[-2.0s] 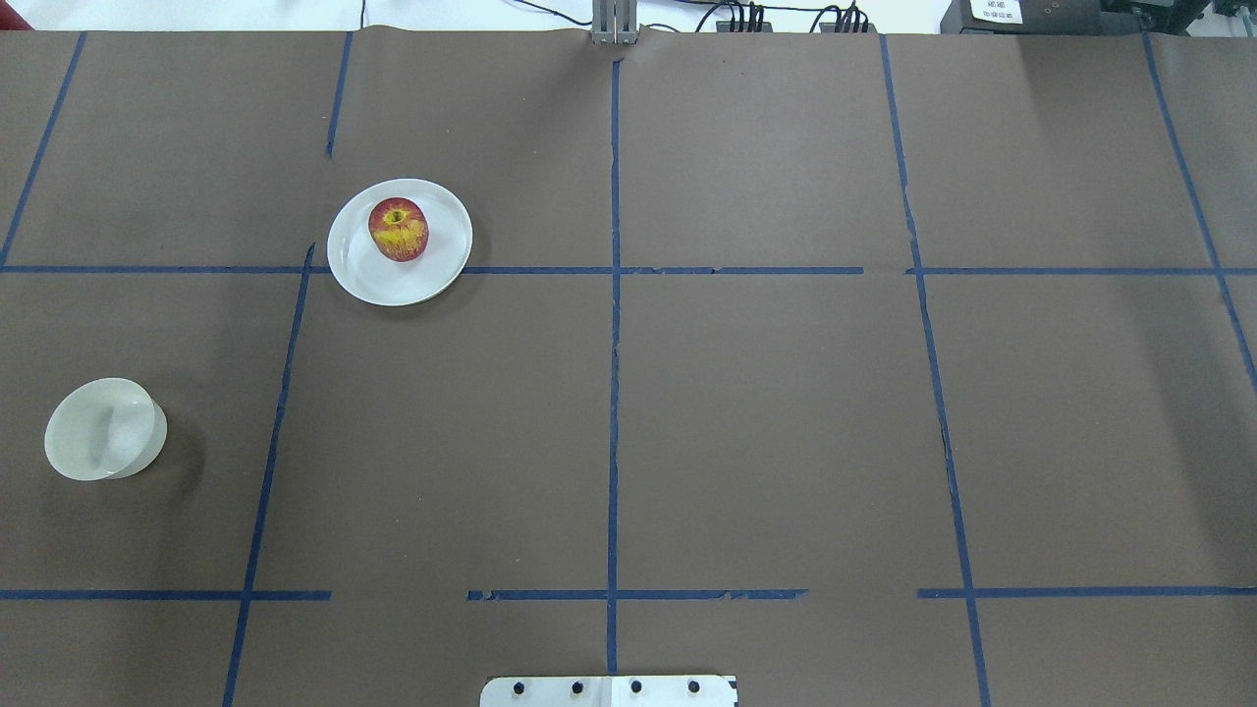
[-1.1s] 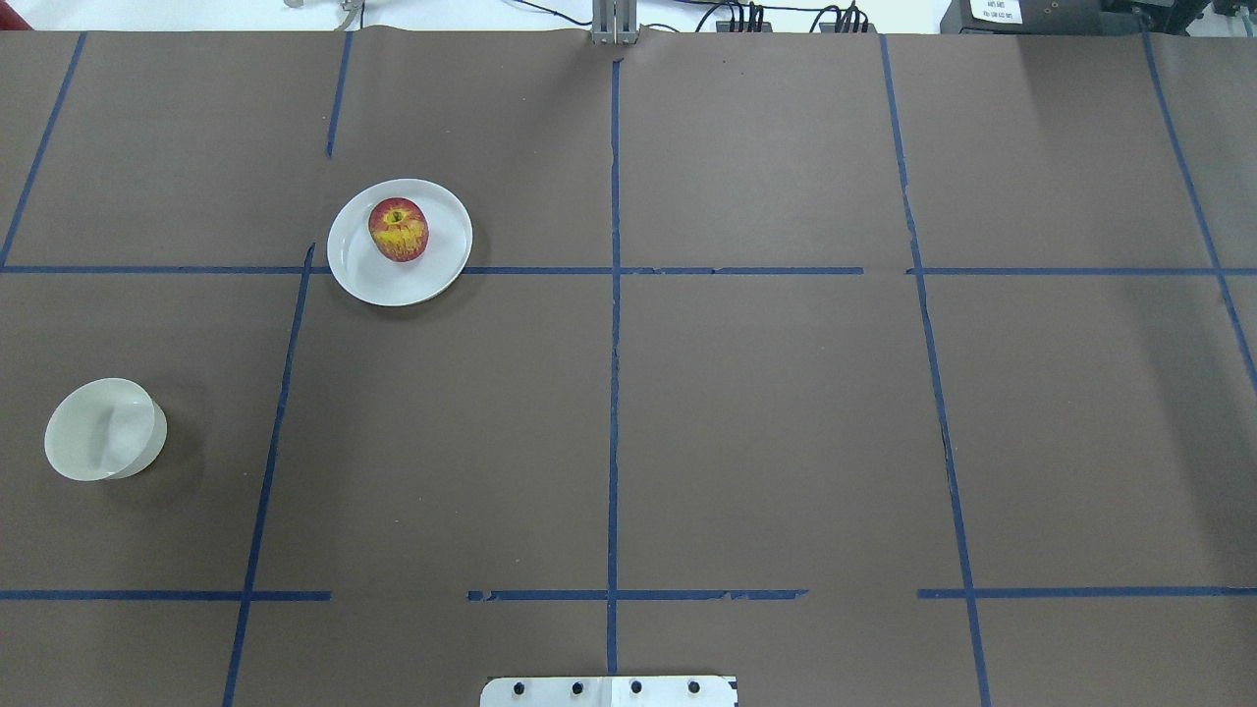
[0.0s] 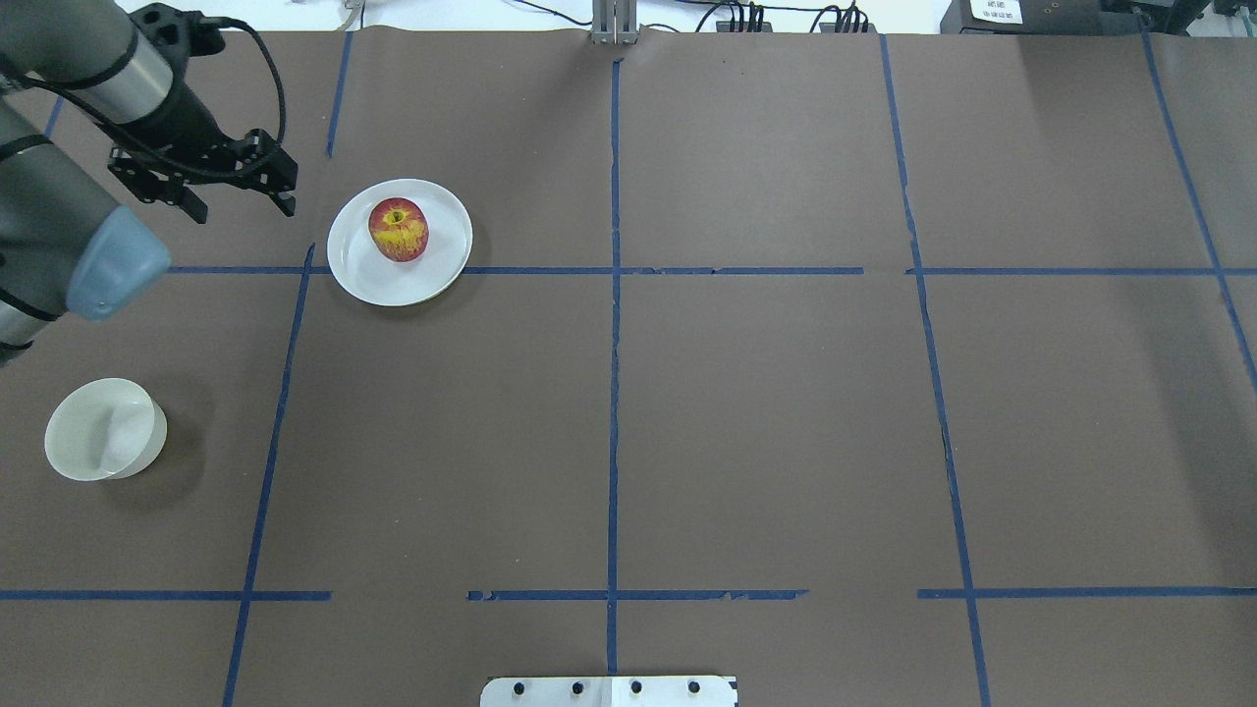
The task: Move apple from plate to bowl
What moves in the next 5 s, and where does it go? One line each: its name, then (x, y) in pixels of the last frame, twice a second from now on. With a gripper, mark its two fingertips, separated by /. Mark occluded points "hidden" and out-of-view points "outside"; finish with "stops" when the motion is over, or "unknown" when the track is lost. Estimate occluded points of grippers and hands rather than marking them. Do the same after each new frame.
red and yellow apple: (399, 230) (399, 230) (399, 230) (399, 230) (399, 230) (398, 226) (370, 221) (280, 234) (191, 298) (102, 388) (87, 415)
robot's left gripper: (208, 215)/(288, 210) (303, 213)/(378, 206) (344, 215)/(415, 208) (360, 227)/(428, 220) (366, 235)/(432, 230) (370, 239)/(434, 234) (364, 206)/(415, 201) (276, 215)/(334, 211) (146, 303)/(206, 296) (62, 399)/(121, 388) (60, 426)/(118, 415)

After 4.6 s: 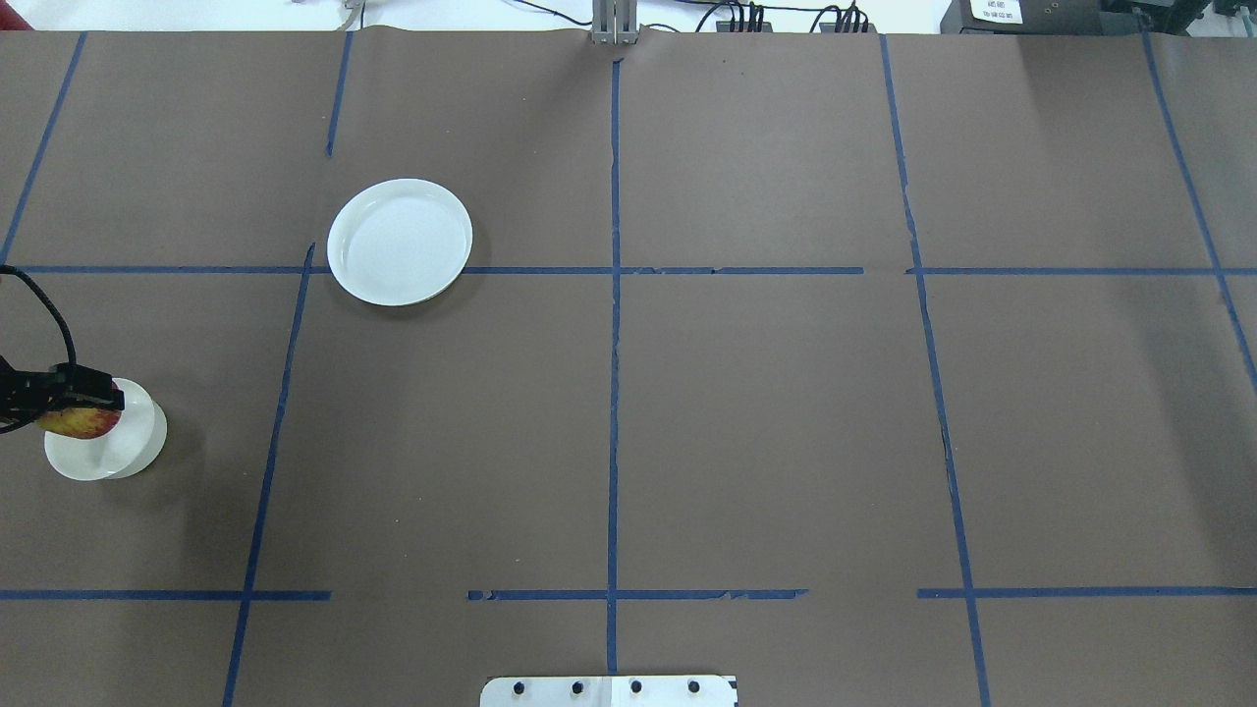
red and yellow apple: (81, 410) (89, 417) (96, 423) (105, 426) (112, 418) stops
robot's left gripper: (60, 411)/(119, 400) (61, 428)/(120, 417) (76, 435)/(133, 425) (81, 434)/(138, 424) (69, 434)/(144, 421) (70, 421)/(145, 411) (35, 329)/(118, 331) outside/(43, 227) outside outside outside

